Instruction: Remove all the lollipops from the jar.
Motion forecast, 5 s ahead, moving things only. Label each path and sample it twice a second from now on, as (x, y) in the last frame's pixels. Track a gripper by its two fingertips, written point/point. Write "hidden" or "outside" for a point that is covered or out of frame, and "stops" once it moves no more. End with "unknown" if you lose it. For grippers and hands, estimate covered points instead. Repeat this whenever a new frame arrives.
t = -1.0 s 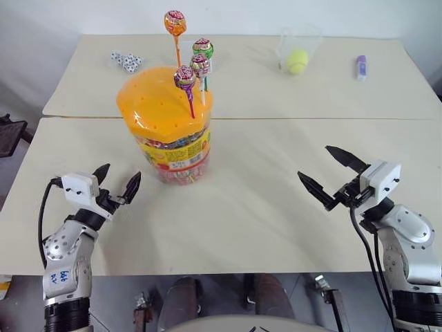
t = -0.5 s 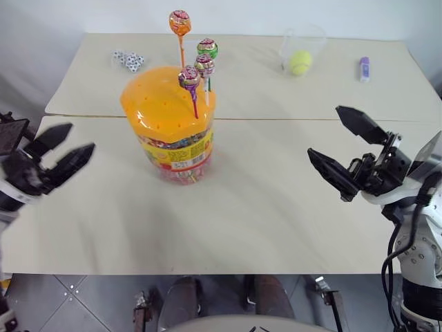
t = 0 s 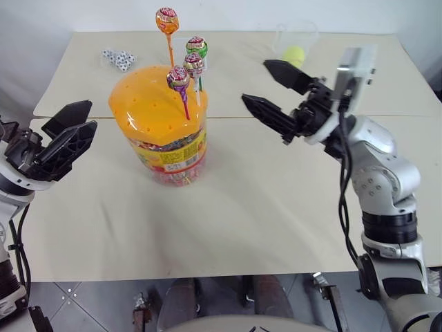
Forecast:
green lollipop: (198, 59) (198, 59) (196, 61) (195, 62) (248, 69) (316, 80) (325, 136) (334, 185) (331, 181) stops
pink lollipop with white stick: (195, 75) (195, 75) (191, 76) (187, 77) (189, 78) (190, 79) (193, 78) (198, 77) (189, 79) (190, 79) (277, 125)
purple lollipop: (181, 89) (181, 89) (177, 90) (173, 92) (174, 92) (174, 93) (177, 92) (182, 90) (174, 92) stops
orange lollipop: (168, 33) (168, 33) (164, 34) (160, 35) (160, 35) (163, 36) (166, 36) (171, 35) (163, 36) (163, 36) (158, 36)
left gripper: (90, 101)/(97, 122) (88, 99)/(91, 121) (84, 101)/(87, 123) (79, 104)/(83, 125) (93, 109)/(95, 136) (109, 116)/(109, 151) (90, 112)/(91, 145) (75, 109)/(77, 139) (89, 114)/(93, 142) (87, 109)/(91, 138) (105, 133)/(110, 168)
right gripper: (263, 62)/(242, 95) (210, 62)/(195, 97) (205, 56)/(194, 90) (201, 51)/(192, 84) (247, 67)/(244, 83) (310, 80)/(308, 83) (287, 83)/(284, 106) (247, 84)/(243, 124) (200, 71)/(193, 103) (191, 84)/(182, 102) (277, 128)/(272, 137)

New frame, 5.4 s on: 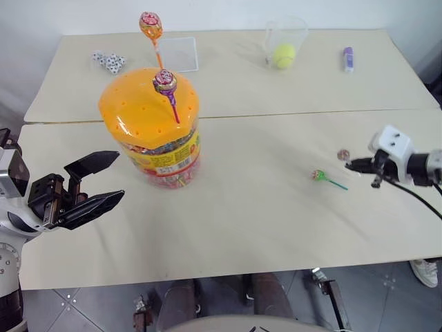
pink lollipop with white stick: (347, 161) (319, 148) hidden hidden (322, 147) (309, 141) (311, 142) hidden hidden hidden (312, 142)
purple lollipop: (168, 92) (167, 92) (173, 91) (176, 85) (299, 116) (343, 166) (330, 169) hidden hidden hidden (334, 169)
orange lollipop: (153, 37) (154, 36) (161, 35) (159, 35) (169, 36) (148, 39) (153, 37) (157, 30) (162, 24) (239, 62) (339, 154)
left gripper: (119, 153)/(124, 192) (73, 131)/(83, 163) (59, 123)/(67, 151) (57, 113)/(64, 142) (91, 138)/(97, 177) (115, 151)/(122, 193) (87, 130)/(99, 164) (81, 122)/(91, 152) (74, 114)/(83, 140) (106, 128)/(112, 163) (154, 163)/(156, 208)
right gripper: (346, 163)/(345, 166) (303, 107)/(298, 136) (199, 90)/(191, 133) (165, 92)/(161, 106) (289, 119)/(287, 123) (337, 156)/(333, 166) (302, 111)/(293, 142) (236, 74)/(229, 93) (170, 37)/(165, 43) (235, 62)/(232, 66) (340, 156)/(338, 160)

